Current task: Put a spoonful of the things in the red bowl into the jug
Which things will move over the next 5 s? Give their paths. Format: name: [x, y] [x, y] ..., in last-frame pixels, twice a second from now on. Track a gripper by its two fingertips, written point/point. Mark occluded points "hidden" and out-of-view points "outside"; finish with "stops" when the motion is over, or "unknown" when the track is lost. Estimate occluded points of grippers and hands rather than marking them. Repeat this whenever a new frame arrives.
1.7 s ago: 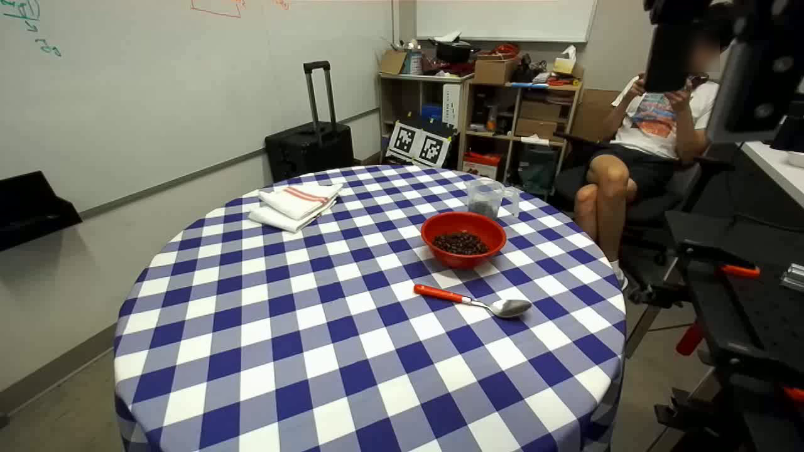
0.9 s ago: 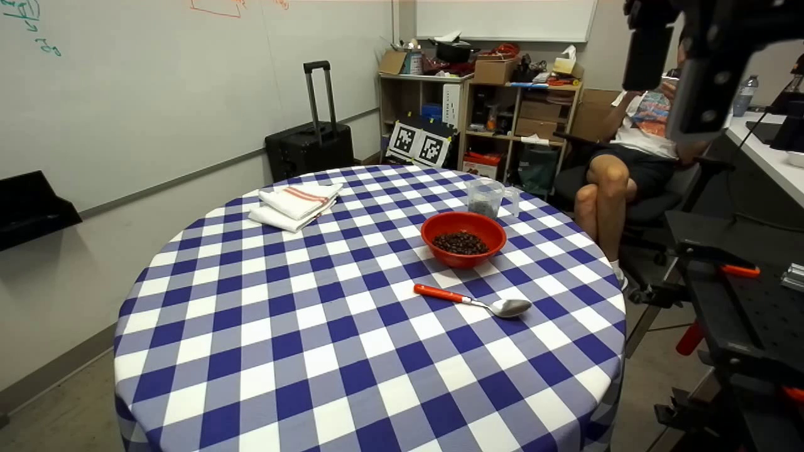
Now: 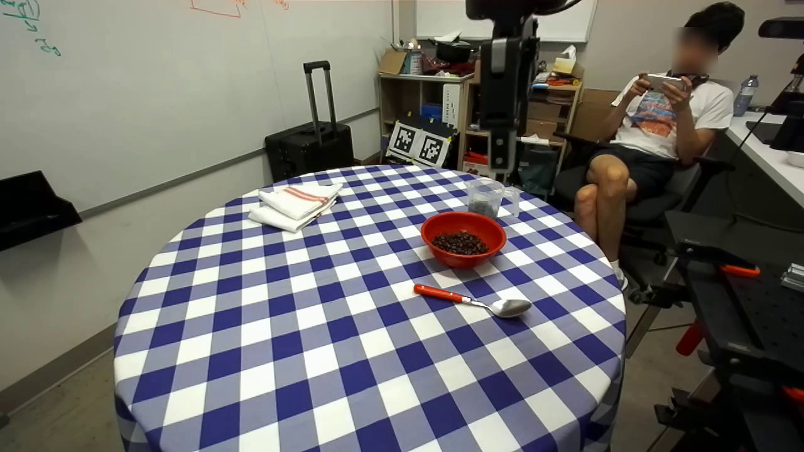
gripper: [513, 134]/[499, 169] [483, 178]/[463, 213] [458, 198]/[436, 230] [442, 223]/[420, 256] [442, 248]/[421, 281] [435, 259]/[414, 290] [428, 268]/[406, 298] [427, 279]/[406, 308] [420, 287]/[410, 301] [418, 290]/[413, 296] [416, 287]/[412, 294]

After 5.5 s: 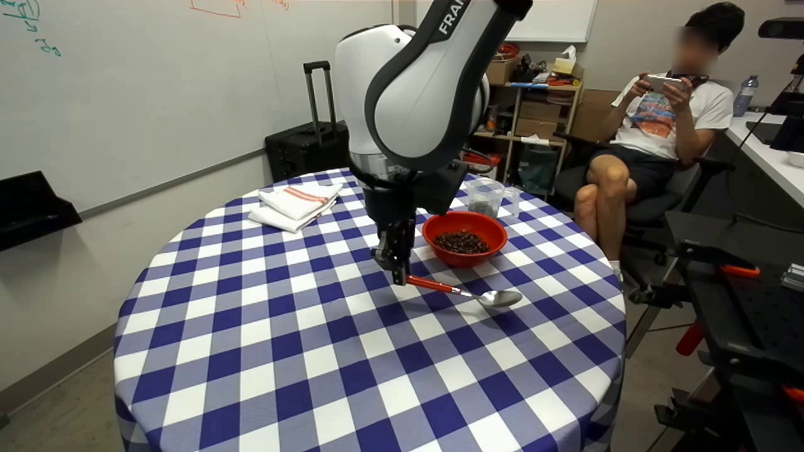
metal spoon with red handle: [465, 293] [448, 259] [432, 225] [438, 208] [444, 200] [450, 210] [454, 222] [455, 225] [452, 228] [449, 232] [440, 231]
gripper: [405, 276]/[401, 284] [383, 260]/[380, 268] [367, 217]/[366, 224] [374, 186]/[375, 192] [388, 190]/[391, 194] [399, 199]/[403, 202] [406, 216]/[410, 220] [406, 217]/[410, 221] [400, 216]/[404, 220] [399, 223]/[402, 226] [393, 223]/[397, 224]

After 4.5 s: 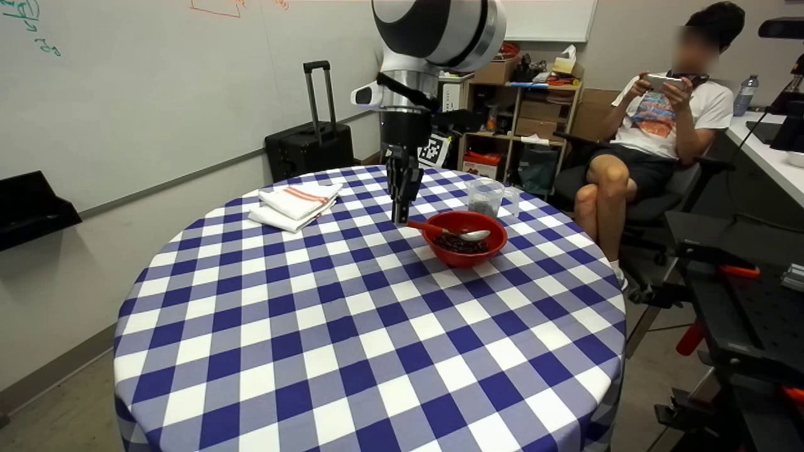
metal spoon with red handle: [448, 232] [440, 231] [433, 230] [433, 233] [435, 235] [434, 232] [433, 227] [433, 223] [433, 222] [432, 221] [431, 216]
red bowl of dark beans: [464, 240] [464, 240] [464, 240] [464, 240] [461, 240] [455, 238] [450, 232] stops
gripper: [399, 224]/[403, 226] [393, 222]/[396, 223] [388, 213]/[391, 213] [391, 217]/[394, 218] [391, 221]/[393, 223] [390, 222]/[392, 224] [389, 218]/[391, 221] [388, 216]/[389, 221] [389, 217]/[390, 222] [388, 212]/[388, 217] [386, 202]/[387, 207]

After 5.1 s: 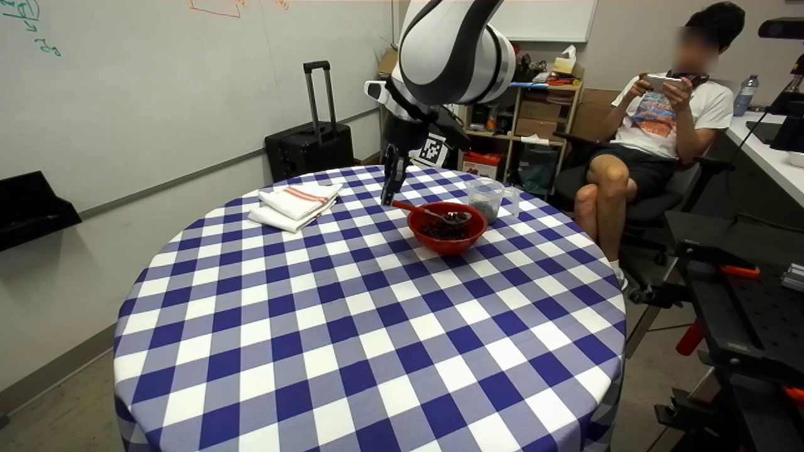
metal spoon with red handle: [431, 213] [431, 209] [437, 192] [442, 176] [446, 166] [450, 162] [450, 156] [452, 157] [452, 158] [453, 157] [455, 149]
gripper: [386, 201]/[386, 206] [384, 199]/[385, 204] [388, 184]/[389, 189] [395, 169]/[395, 173] [402, 157]/[402, 160] [408, 150]/[407, 153] [408, 136]/[407, 139] [414, 133]/[412, 135] [417, 133]/[415, 135] [421, 128]/[419, 130] [426, 116]/[424, 117]

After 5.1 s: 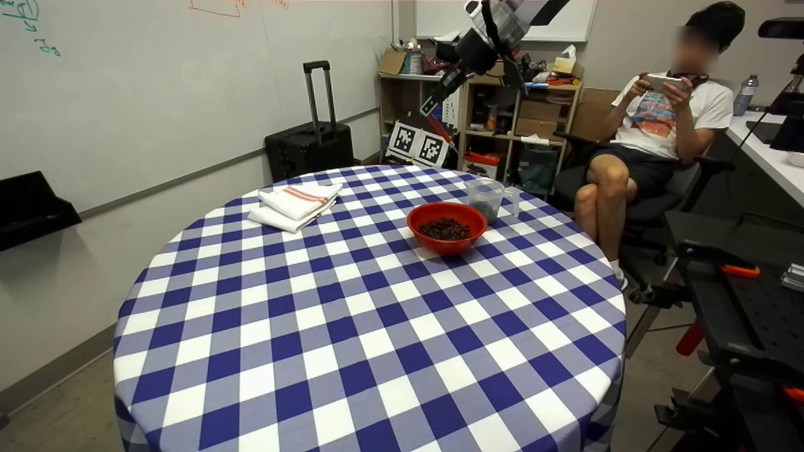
metal spoon with red handle: [455, 148] [457, 142] [459, 138] [458, 137] [458, 138] [458, 138] [458, 136] [458, 132] [457, 129] [457, 130] [451, 136]
gripper: [427, 113]/[424, 115] [432, 104]/[430, 105] [434, 100]/[432, 101] [433, 97]/[431, 98] [434, 97]/[432, 98] [434, 100]/[432, 101] [435, 96]/[433, 97] [437, 91]/[435, 92] [436, 87]/[434, 88] [438, 86]/[436, 86] [426, 96]/[424, 97]

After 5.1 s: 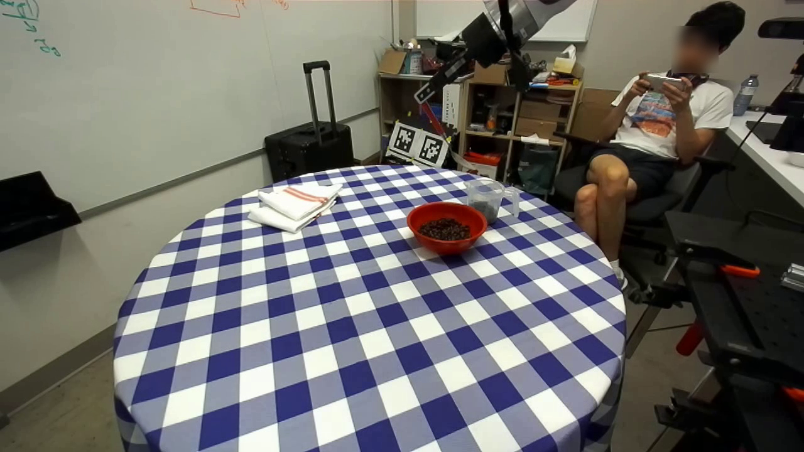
metal spoon with red handle: [448, 138] [457, 172] [481, 190] [467, 173] [438, 156] [427, 175] [422, 207] [424, 237] [419, 255] [413, 268] [413, 276]
gripper: [420, 100]/[418, 102] [415, 139]/[413, 144] [439, 169]/[437, 174] [422, 157]/[421, 162] [379, 136]/[377, 140] [369, 164]/[365, 168] [364, 198]/[359, 202] [371, 230]/[366, 235] [369, 244]/[364, 250] [367, 254]/[361, 259] [370, 260]/[364, 265]

